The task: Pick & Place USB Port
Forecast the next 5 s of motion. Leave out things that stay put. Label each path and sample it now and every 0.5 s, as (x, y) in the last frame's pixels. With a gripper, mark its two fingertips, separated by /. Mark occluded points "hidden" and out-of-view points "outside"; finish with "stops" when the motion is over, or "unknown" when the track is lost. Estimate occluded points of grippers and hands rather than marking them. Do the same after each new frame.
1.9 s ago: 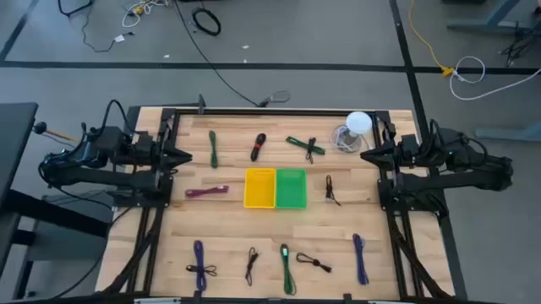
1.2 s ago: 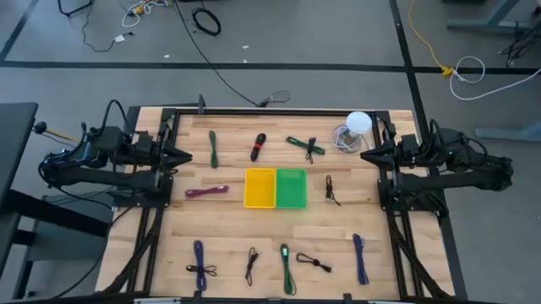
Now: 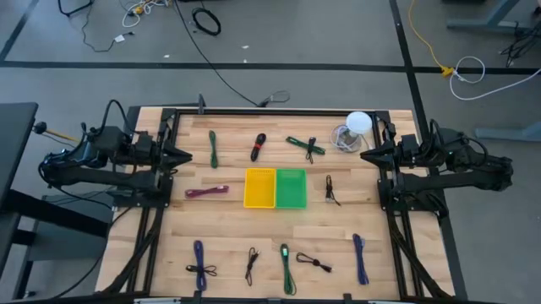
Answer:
black USB cable: (330, 190) (330, 190) (330, 190) (330, 190) (330, 190) (330, 190) (330, 190) (330, 190) (329, 191) (323, 190) (315, 184)
robot's left gripper: (193, 156)/(192, 158) (192, 148)/(192, 150) (221, 138)/(221, 140) (250, 166)/(251, 168) (257, 172)/(257, 174) stops
robot's right gripper: (359, 156)/(359, 154) (365, 147)/(365, 145) (359, 147)/(359, 145) (333, 184)/(333, 183) (335, 193)/(336, 192) (331, 196)/(331, 194) (330, 187)/(332, 182) (328, 187)/(330, 183) (324, 189)/(326, 185) (315, 192)/(316, 192) (312, 179)/(312, 179)

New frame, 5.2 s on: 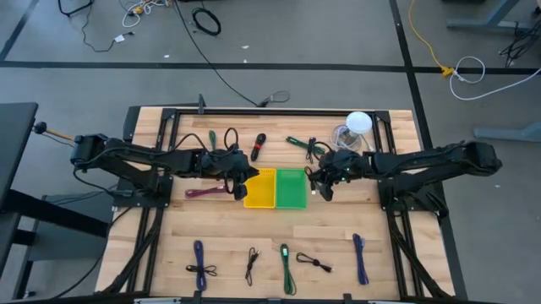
black USB cable: (312, 180) (297, 186) (293, 185) stops
black USB cable: (310, 149) (310, 149) (310, 149) hidden hidden hidden hidden hidden (308, 143) (299, 163) (297, 184)
robot's right gripper: (308, 179)/(308, 179) (293, 182)/(293, 182) (288, 177)/(289, 174) (295, 159)/(299, 152) (307, 149)/(313, 144) (307, 148)/(313, 144) (307, 149)/(313, 145) (307, 149)/(312, 147) (308, 146)/(308, 145) (299, 163)/(299, 163) (296, 184)/(296, 184)

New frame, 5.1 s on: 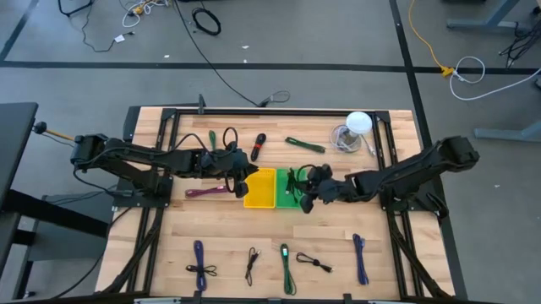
green USB cable: (305, 145) (305, 145) (305, 145) (305, 145) (305, 145) (306, 145) (302, 150) (294, 159) (287, 167) (277, 165) (268, 164)
robot's left gripper: (258, 168)/(258, 170) (258, 168)/(258, 170) (258, 168)/(258, 170) (260, 167)/(260, 169) (260, 167)/(261, 168) (260, 167)/(261, 168) (264, 167)/(264, 169) (271, 163)/(271, 168) (273, 162)/(273, 168) (276, 165)/(276, 172) (278, 167)/(278, 168)
robot's right gripper: (296, 184)/(296, 184) (291, 184)/(293, 181) (300, 166)/(305, 161) (311, 151)/(314, 146) (307, 151)/(311, 144) (309, 151)/(312, 146) (307, 148)/(307, 148) (299, 169)/(299, 169) (291, 170)/(291, 170) (278, 170)/(278, 170) (271, 175)/(271, 172)

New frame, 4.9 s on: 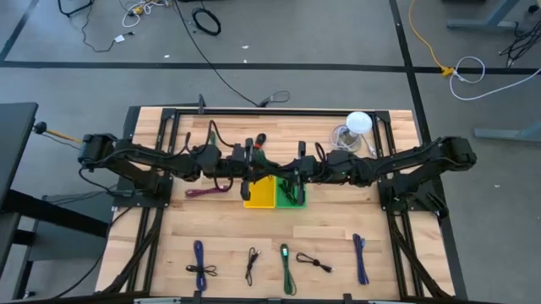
green USB cable: (270, 165) (262, 160) (261, 171) (261, 181) (262, 183) (266, 183) stops
black cable with red strap: (258, 147) (258, 147) (258, 147) (258, 147) (258, 147) (258, 147) (258, 147) (258, 147) (258, 147) (260, 143) (272, 140)
robot's left gripper: (278, 167)/(278, 170) (271, 162)/(271, 162) (266, 177)/(266, 178) (266, 185)/(266, 185) (264, 185)/(266, 187) (265, 183)/(269, 186) (262, 161)/(266, 164) (248, 141)/(253, 143) (255, 145)/(261, 148) (255, 152)/(257, 153) (272, 132)/(272, 133)
robot's right gripper: (271, 172)/(271, 171) (280, 184)/(280, 177) (300, 168)/(301, 161) stops

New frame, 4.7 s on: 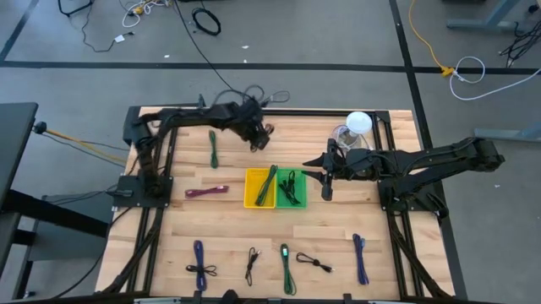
black cable with red strap: (262, 138) (281, 143) (285, 156) (284, 156) (283, 155) (281, 155) (284, 159) (290, 175) (296, 186) (299, 190) (293, 189)
robot's left gripper: (259, 141)/(260, 142) (279, 148)/(279, 150) (285, 161)/(284, 163) (281, 153)/(281, 156) (281, 158)/(281, 161) (281, 159)/(281, 161) (280, 150)/(280, 160) (271, 131)/(272, 140) stops
robot's right gripper: (302, 171)/(303, 164) (295, 167)/(296, 160) (287, 169)/(287, 162) (287, 167)/(288, 160) (287, 160)/(287, 153) (288, 153)/(288, 152) (289, 156)/(289, 156) (295, 179)/(295, 179) (303, 185)/(303, 185) (304, 190)/(304, 190) (302, 190)/(303, 185)

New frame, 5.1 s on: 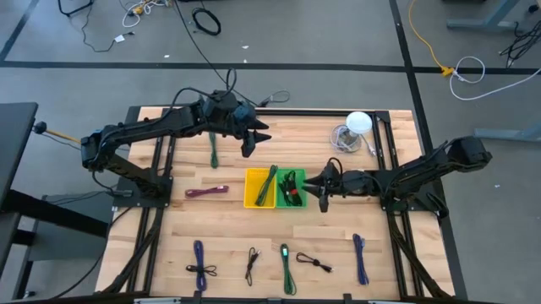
green USB cable: (213, 149) (213, 149) (213, 149) (213, 149) (214, 147) (214, 145) (226, 139) (241, 150) (251, 165) (257, 177) (260, 180)
robot's left gripper: (268, 128)/(270, 137) (225, 140)/(231, 147) (211, 143)/(220, 146) (209, 147)/(219, 150) (215, 161)/(223, 161) (212, 156)/(218, 156) (224, 156)/(225, 156) (241, 172)/(242, 172) (250, 194)/(250, 194) (254, 197)/(255, 198) (255, 199)/(257, 200)
robot's right gripper: (301, 186)/(303, 181) (300, 177)/(301, 170) (300, 178)/(301, 172) (301, 187)/(300, 179) stops

